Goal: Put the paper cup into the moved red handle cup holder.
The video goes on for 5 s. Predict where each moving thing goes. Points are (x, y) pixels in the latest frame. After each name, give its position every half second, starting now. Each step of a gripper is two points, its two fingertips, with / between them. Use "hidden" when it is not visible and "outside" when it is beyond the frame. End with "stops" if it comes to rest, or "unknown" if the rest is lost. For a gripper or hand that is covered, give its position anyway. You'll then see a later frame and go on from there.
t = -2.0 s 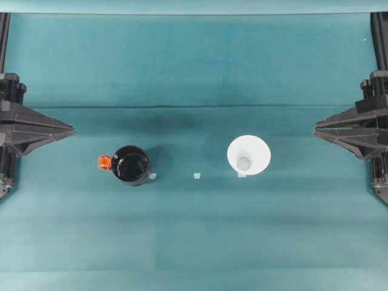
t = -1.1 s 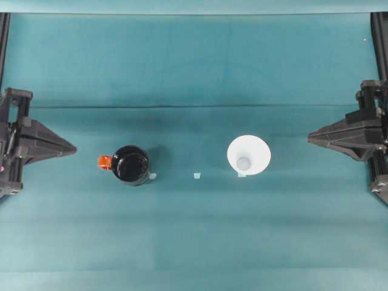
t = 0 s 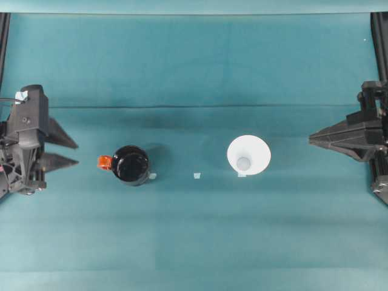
black cup holder with red handle: (128, 165) (128, 165) (128, 165) (128, 165) (128, 165) (128, 165) (130, 166) (134, 160) (139, 151) (174, 150) (190, 157)
robot's left gripper: (83, 145)/(83, 166) (86, 140)/(87, 179) (103, 147)/(103, 184) (114, 147)/(114, 183) (119, 146)/(118, 183) (119, 157)/(118, 174) (119, 163)/(119, 174) (114, 152)/(113, 164) (113, 144)/(112, 156) (163, 144)/(162, 156) (178, 150)/(177, 161)

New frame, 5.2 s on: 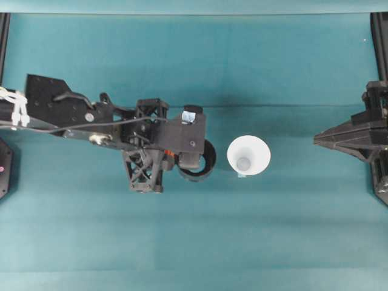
robot's left gripper: (181, 154)/(180, 165) (181, 159)/(180, 170) (181, 161)/(180, 172) (182, 162)/(181, 172) (185, 162)/(184, 173) (185, 163)/(185, 173) (186, 150)/(184, 187) (178, 145)/(175, 183) (138, 124)/(133, 169) (120, 124)/(114, 169) (115, 122)/(109, 168)
robot's right gripper: (317, 138)/(317, 138) (317, 137)/(317, 137) (317, 138)/(317, 138) (317, 138)/(317, 138) (317, 138)/(317, 138) (317, 138)/(317, 138) (316, 138)/(316, 138) (317, 138)/(317, 138) (319, 137)/(319, 137) (326, 120)/(328, 112) (306, 143)/(317, 102)

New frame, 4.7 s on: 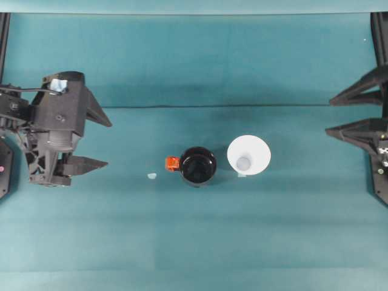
white paper cup: (249, 155) (249, 155) (249, 155) (249, 155) (249, 155) (248, 155) (248, 154) (248, 151) (244, 139) (219, 137) (200, 151)
robot's right gripper: (324, 132)/(331, 102) (285, 141)/(301, 103) (260, 150)/(280, 117) (248, 154)/(269, 122) (247, 152)/(267, 123) (248, 151)/(263, 129) (254, 144)/(255, 144) (254, 145)/(254, 145) (256, 123)/(256, 123) (221, 119)/(222, 119) (203, 136)/(203, 136)

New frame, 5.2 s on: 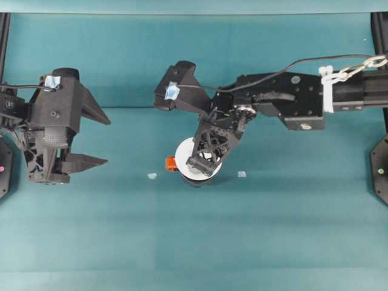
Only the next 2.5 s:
robot's right gripper: (204, 144)/(204, 143) (204, 146)/(205, 146) (202, 149)/(206, 142) (195, 162)/(213, 130) (200, 153)/(216, 118) (215, 154)/(229, 116)

